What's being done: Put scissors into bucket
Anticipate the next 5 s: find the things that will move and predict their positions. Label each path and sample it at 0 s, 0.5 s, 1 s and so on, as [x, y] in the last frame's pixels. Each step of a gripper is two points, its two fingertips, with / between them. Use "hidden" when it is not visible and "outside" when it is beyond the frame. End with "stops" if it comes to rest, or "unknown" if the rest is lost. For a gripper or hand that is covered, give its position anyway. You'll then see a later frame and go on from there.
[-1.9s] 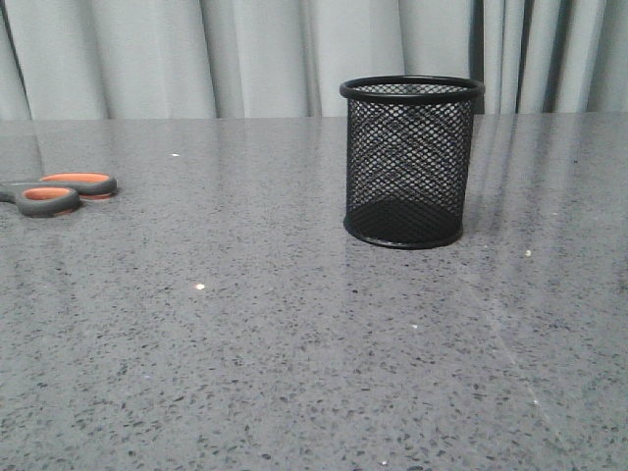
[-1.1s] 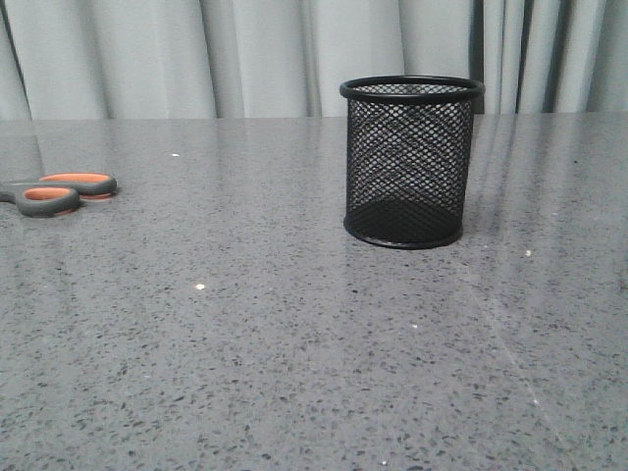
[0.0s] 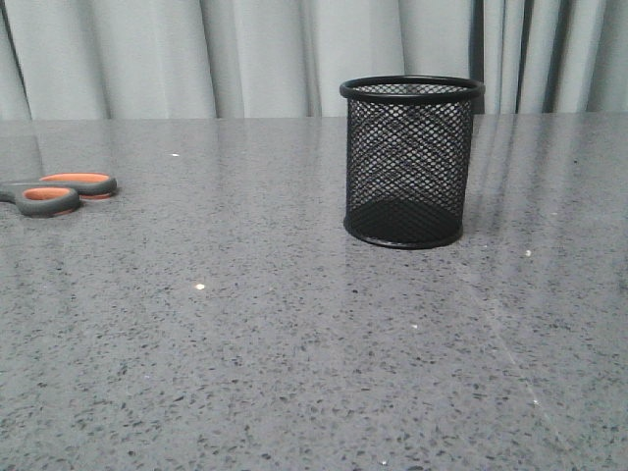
black robot gripper: outside outside outside outside outside outside [37, 61]/[16, 74] [24, 98]/[7, 119] [15, 124]/[1, 151] [14, 140]/[0, 167] [16, 161]/[0, 186]

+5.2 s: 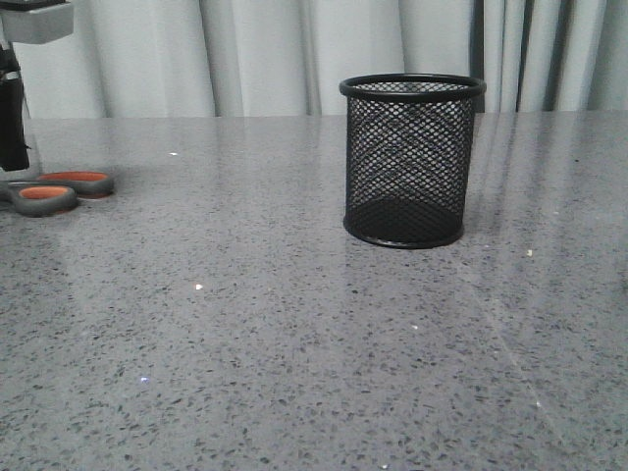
grey and orange scissors: [51, 193] [51, 193] [51, 193] [52, 195] [59, 193] [60, 184] [59, 167] [66, 104] [73, 47] hidden hidden
black robot gripper: [17, 169]/[0, 194] [18, 173]/[0, 199] [20, 178]/[1, 204] [20, 184]/[3, 207] [20, 189]/[8, 205] [19, 180]/[8, 195] [19, 163]/[7, 179] [24, 104]/[10, 120] [29, 51]/[14, 67] outside outside

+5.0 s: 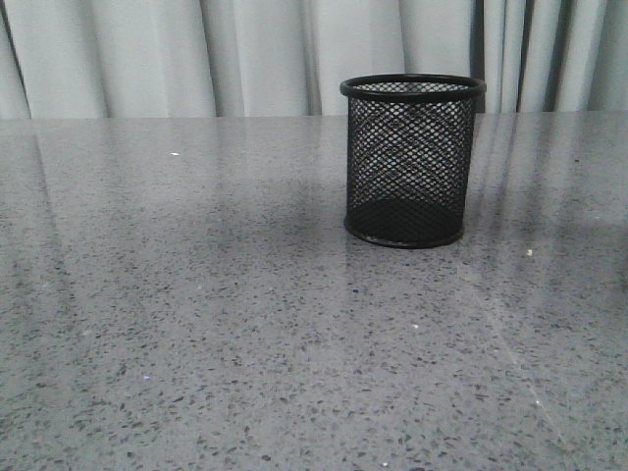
grey and orange scissors: hidden hidden hidden hidden hidden hidden hidden [454, 40] [441, 56] [443, 69] [458, 80]

